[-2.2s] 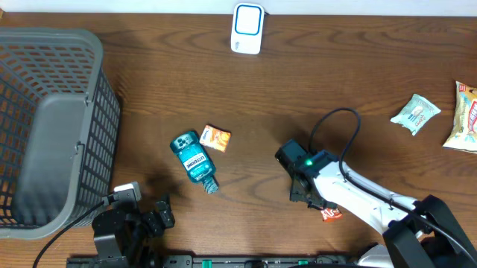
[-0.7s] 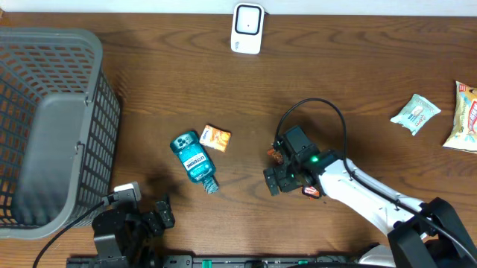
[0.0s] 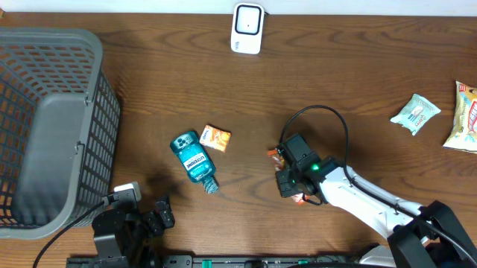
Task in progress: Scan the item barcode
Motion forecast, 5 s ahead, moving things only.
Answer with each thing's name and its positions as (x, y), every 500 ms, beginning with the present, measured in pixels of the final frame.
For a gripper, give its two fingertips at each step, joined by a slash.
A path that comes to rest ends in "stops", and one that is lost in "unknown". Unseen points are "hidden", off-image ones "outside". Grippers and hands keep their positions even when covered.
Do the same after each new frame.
red-orange candy bar: (288, 177) (257, 183) (256, 184) (256, 184) (257, 183) (255, 177) (251, 162) (266, 171) (250, 166) (245, 164) (239, 162)
robot's right gripper: (285, 182)/(285, 182) (255, 178)/(267, 175) (239, 191)/(264, 174) (248, 197)/(274, 177) (256, 187)/(256, 187) (250, 174)/(250, 174) (247, 162)/(247, 162) (270, 170)/(270, 170) (245, 166)/(245, 166) (222, 159)/(243, 147) (227, 160)/(255, 139)

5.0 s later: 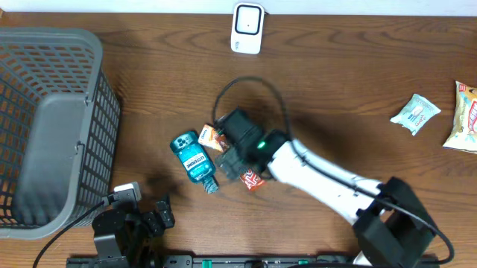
red-orange candy bar: (238, 162) hidden hidden hidden (246, 165) (249, 170) (243, 167) (231, 164) (232, 135) (240, 77) hidden
robot's right gripper: (226, 162)/(253, 140) (220, 164)/(249, 146) (220, 158)/(250, 147) (232, 154)/(262, 143) (255, 157)/(261, 154) (244, 166)/(244, 166) (240, 164)/(240, 164) (225, 161)/(225, 161) (227, 150)/(227, 150) (233, 74)/(233, 74) (242, 10)/(242, 10)

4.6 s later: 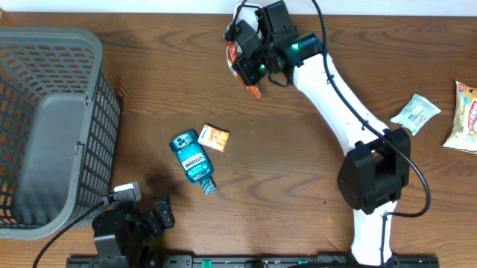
red-orange candy bar: (241, 69) hidden (250, 19) (249, 19) hidden (432, 82) (440, 97) (445, 105) stops
robot's right gripper: (236, 66)/(236, 66) (242, 9)/(242, 9) (238, 0)/(238, 0) (236, 0)/(236, 0) (299, 5)/(299, 5) (433, 56)/(433, 56) (448, 85)/(470, 82) (398, 28)/(438, 37) (243, 90)/(270, 92) (216, 126)/(240, 135) (210, 130)/(230, 138)

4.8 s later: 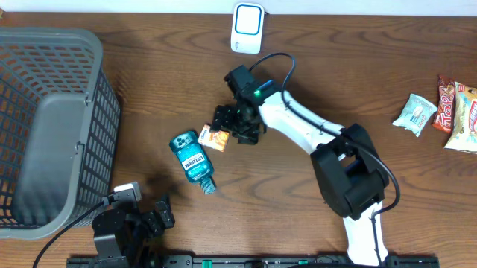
small orange tissue pack: (214, 138) (230, 142) (247, 146) (254, 145) (255, 141) (253, 70) (253, 10) (250, 6) (262, 17) (363, 81) (444, 137)
robot's right gripper: (211, 130)/(236, 140) (220, 137)/(222, 137) (249, 143)/(249, 143) (266, 160)/(267, 160) (260, 143)/(260, 143) (258, 61)/(259, 61) (261, 5)/(262, 4) (257, 3)/(257, 3) (269, 13)/(270, 13) (439, 48)/(439, 48) (461, 139)/(465, 142)

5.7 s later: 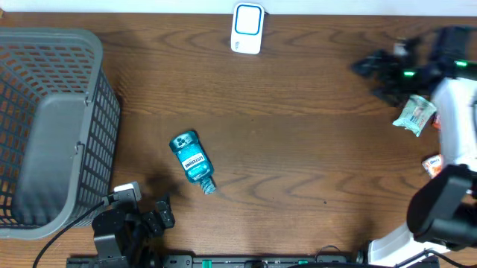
blue mouthwash bottle: (192, 160) (192, 160) (192, 160) (218, 151) (239, 141) (254, 132) (260, 129) (267, 130) (271, 131) (269, 132) (261, 131)
robot's right gripper: (344, 67)/(364, 88) (207, 128)/(235, 115) (181, 165)/(207, 143) (196, 163)/(212, 151) (246, 139)/(266, 131) (241, 141)/(269, 125) (258, 125)/(266, 120) (260, 135)/(268, 131) (266, 135)/(276, 131) (264, 125)/(271, 122) (252, 123)/(254, 123)

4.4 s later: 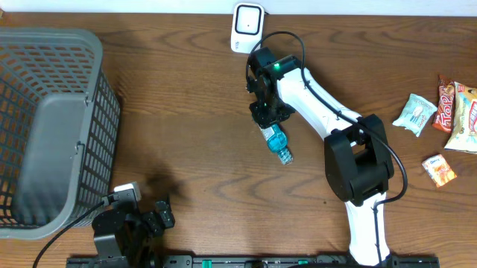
blue mouthwash bottle: (271, 132) (262, 131) (253, 135) (241, 138) (236, 124) (247, 104) (261, 77) (268, 36) (259, 20) (310, 32) (402, 55)
robot's right gripper: (263, 125)/(272, 122) (253, 125)/(259, 122) (250, 127)/(253, 125) (235, 134)/(237, 133) (226, 120)/(226, 120) (233, 122)/(234, 121) (257, 67)/(261, 64) (262, 14)/(265, 11) (247, 19)/(249, 16) (277, 35)/(278, 31) (392, 54)/(392, 54)

